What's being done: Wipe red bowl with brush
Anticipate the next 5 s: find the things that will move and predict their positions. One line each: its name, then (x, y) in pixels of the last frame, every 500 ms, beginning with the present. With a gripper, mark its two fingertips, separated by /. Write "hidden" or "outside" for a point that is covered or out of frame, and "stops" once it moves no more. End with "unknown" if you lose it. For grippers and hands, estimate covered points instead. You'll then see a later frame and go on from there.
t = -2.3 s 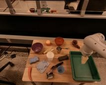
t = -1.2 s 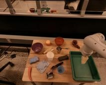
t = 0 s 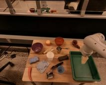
robot's right gripper: (83, 62)/(80, 50) (82, 63)/(78, 51) (75, 65)/(70, 53) (67, 68)/(60, 56) (68, 69)/(60, 56) (64, 71)/(55, 60) (56, 73)/(47, 62) (54, 73)/(46, 61) (53, 73)/(46, 61) (52, 73)/(46, 62) (52, 74)/(46, 63)

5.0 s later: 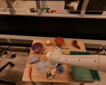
black-handled metal brush: (54, 70) (54, 70) (54, 70) (54, 70) (54, 70) (53, 70) (53, 71) (52, 71) (50, 71) (50, 67) (53, 60)
robot's right gripper: (52, 74)/(46, 63) (53, 73)/(47, 63) (54, 73)/(48, 63) (54, 73)/(48, 63) (55, 73)/(49, 63) (54, 71)/(50, 65) (52, 69)/(51, 68) (51, 69)/(50, 68) (49, 69)/(48, 68) (47, 66)/(46, 65) (52, 56)/(51, 55)

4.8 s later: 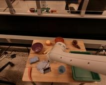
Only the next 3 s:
black-handled metal brush: (51, 64) (57, 54) (57, 54) (57, 50) (60, 42) (62, 39) (62, 39)
robot's right gripper: (49, 60)/(48, 60) (56, 51)/(55, 50) (56, 51)/(55, 50) (57, 48)/(56, 47) (60, 40)/(59, 39) (62, 37)/(62, 36) (62, 37)/(61, 36)

